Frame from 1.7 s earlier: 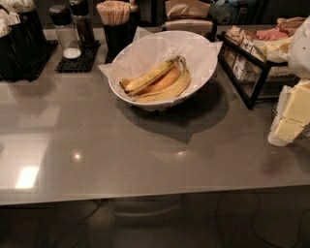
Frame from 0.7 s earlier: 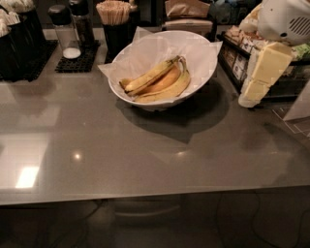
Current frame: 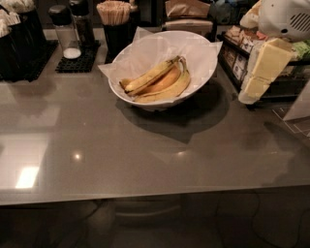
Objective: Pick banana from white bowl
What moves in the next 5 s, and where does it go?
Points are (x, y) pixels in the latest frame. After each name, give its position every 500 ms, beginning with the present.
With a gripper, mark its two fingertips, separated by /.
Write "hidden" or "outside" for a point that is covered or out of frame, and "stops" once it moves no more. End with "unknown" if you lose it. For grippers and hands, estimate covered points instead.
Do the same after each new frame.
robot gripper: (246, 101)/(242, 25) (220, 78)/(209, 7) (210, 69)/(198, 0) (195, 61)/(186, 0) (190, 56)/(183, 0) (186, 56)/(178, 0) (180, 62)/(172, 9) (177, 68)/(167, 18) (174, 71)/(166, 22) (168, 79)/(162, 34) (162, 78)/(159, 46)

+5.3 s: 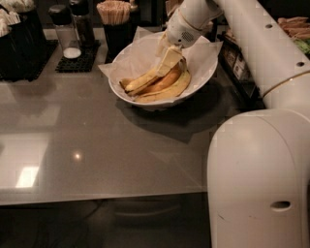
robot gripper: (159, 74)/(157, 55) (161, 77)/(158, 48) (163, 79)/(158, 42) (163, 82)/(158, 39) (161, 84)/(155, 43) (160, 86)/(154, 46) (161, 88)/(155, 48) (162, 84)/(155, 42) (162, 78)/(155, 32) (158, 80)/(152, 40) (156, 84)/(151, 47)

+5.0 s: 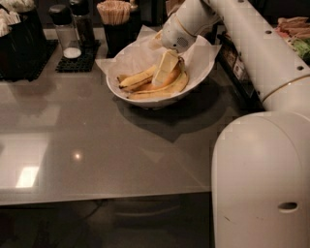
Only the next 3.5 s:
yellow spotted banana: (148, 75) (148, 75) (147, 75) (147, 72) (147, 66) (148, 60) (152, 55) (161, 56)
robot gripper: (156, 84)/(151, 47) (154, 83)/(150, 54) (152, 81)/(150, 60) (151, 78)/(150, 62) (153, 72)/(152, 57) (155, 66)/(154, 51) (159, 62)/(157, 47) (167, 64)/(165, 47)

